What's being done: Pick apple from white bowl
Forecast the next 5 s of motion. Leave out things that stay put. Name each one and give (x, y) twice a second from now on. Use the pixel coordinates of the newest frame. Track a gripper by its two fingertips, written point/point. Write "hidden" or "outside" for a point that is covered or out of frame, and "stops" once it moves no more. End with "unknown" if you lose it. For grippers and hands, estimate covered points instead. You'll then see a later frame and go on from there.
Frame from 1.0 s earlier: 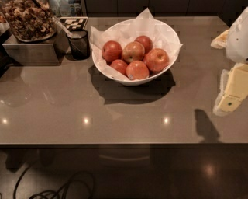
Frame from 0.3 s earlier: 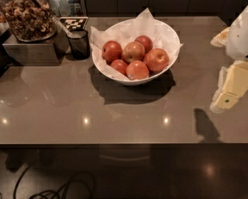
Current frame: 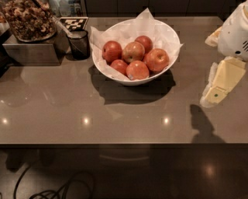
robot gripper with yellow fingers: (204, 104)/(206, 42) (188, 96)/(194, 40) (185, 96)/(195, 42) (171, 88)/(182, 44) (162, 81)/(171, 47) (161, 76)/(167, 52) (158, 73)/(163, 50) (154, 69)/(160, 44) (150, 66)/(156, 39) (148, 65)/(154, 39) (149, 66)/(153, 41)

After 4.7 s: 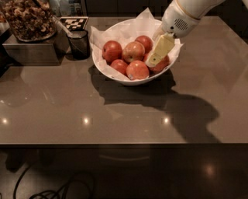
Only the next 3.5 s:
robot gripper with yellow fingers: (148, 65)/(153, 39) (149, 67)/(154, 42) (150, 69)/(154, 45) (150, 70)/(155, 47) (152, 72)/(157, 49) (152, 71)/(158, 50) stops

